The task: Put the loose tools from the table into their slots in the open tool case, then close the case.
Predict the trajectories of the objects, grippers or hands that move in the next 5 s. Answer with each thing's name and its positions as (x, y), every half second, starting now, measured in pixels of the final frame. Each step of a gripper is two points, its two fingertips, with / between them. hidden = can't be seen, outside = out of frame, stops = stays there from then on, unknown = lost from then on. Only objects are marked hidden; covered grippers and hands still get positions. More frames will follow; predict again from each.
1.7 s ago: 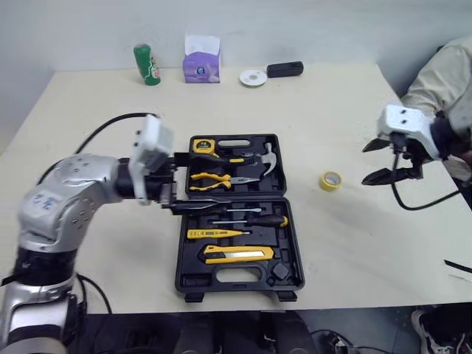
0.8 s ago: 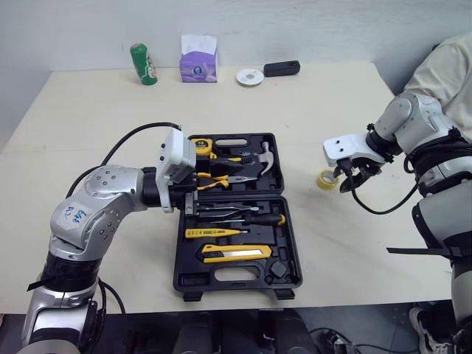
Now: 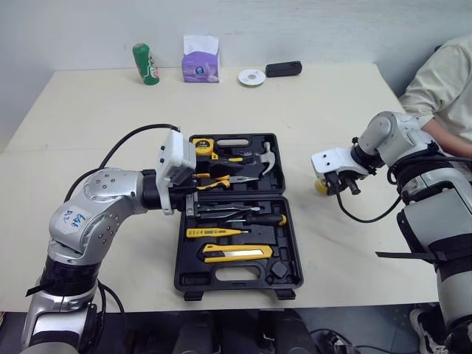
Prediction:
yellow tape roll: (326, 184) (304, 214) (284, 251) (282, 263) (282, 270) (278, 274) (277, 276) (277, 276) (280, 277) stops
left gripper: (243, 167)/(251, 210) (236, 206)/(238, 251) (234, 234)/(234, 280) (238, 235)/(236, 282) (244, 232)/(241, 279) (246, 232)/(243, 279) (240, 242)/(240, 288) (232, 240)/(240, 286) (157, 198)/(164, 208) (190, 200)/(191, 204) (183, 197)/(186, 202)
right gripper: (324, 184)/(328, 194) (304, 215)/(308, 227) (286, 251)/(292, 263) (284, 262)/(292, 273) (281, 267)/(290, 282) (268, 266)/(283, 294) (271, 279)/(272, 285) (270, 274)/(271, 280) (310, 209)/(310, 213) (288, 206)/(289, 211) (299, 201)/(299, 206)

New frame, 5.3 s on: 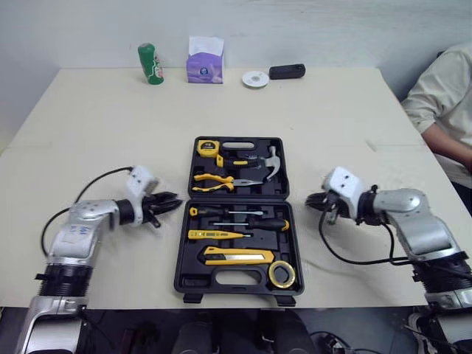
yellow tape roll: (282, 274) (282, 274) (287, 272) (292, 268) (288, 251) (282, 235) hidden hidden hidden hidden hidden
black plastic tool case: (239, 219) (239, 219) (243, 217) (246, 213) (246, 191) (245, 174) (244, 197) (245, 210) (248, 207) (251, 208) (262, 209)
left gripper: (178, 195)/(183, 201) (201, 172)/(199, 176) (203, 176)/(202, 180) (206, 177)/(205, 182) (202, 162)/(203, 168) (189, 152)/(195, 158) (151, 176)/(168, 190) (149, 177)/(166, 191) (195, 150)/(197, 154) (210, 161)/(212, 164) (230, 177)/(232, 181)
right gripper: (306, 198)/(305, 203) (275, 174)/(277, 178) (279, 174)/(281, 179) (283, 173)/(284, 178) (289, 160)/(289, 165) (300, 157)/(297, 165) (321, 211)/(317, 232) (320, 251)/(316, 271) (291, 264)/(291, 268) (294, 246)/(295, 251) (311, 221)/(311, 224)

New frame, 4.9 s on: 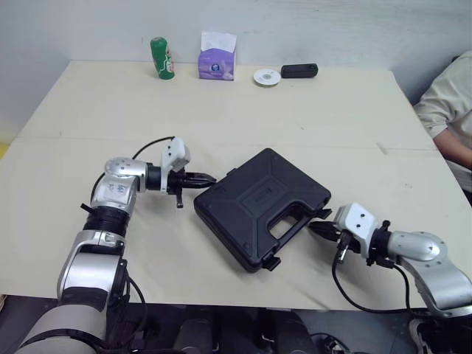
left gripper: (215, 178)/(217, 181) (291, 176)/(291, 180) (313, 196)/(311, 200) (313, 202)/(310, 206) (312, 201)/(309, 204) (312, 201)/(309, 204) (310, 200)/(307, 204) (307, 199)/(304, 203) (287, 219)/(284, 223) (262, 243)/(259, 247) (257, 249)/(254, 253)
right gripper: (309, 223)/(308, 226) (321, 212)/(320, 215) (319, 215)/(318, 219) (310, 208)/(310, 212) (334, 216)/(333, 221) (315, 217)/(313, 221) (313, 214)/(312, 218) (311, 212)/(310, 216) (299, 237)/(298, 241) (284, 269)/(284, 274) (274, 268)/(274, 273)

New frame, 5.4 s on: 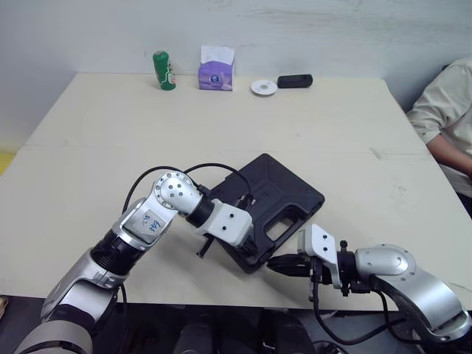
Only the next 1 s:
left gripper: (257, 251)/(254, 254) (259, 247)/(256, 251) (171, 190)/(177, 218)
right gripper: (268, 260)/(267, 265) (277, 257)/(276, 263) (360, 198)/(348, 234)

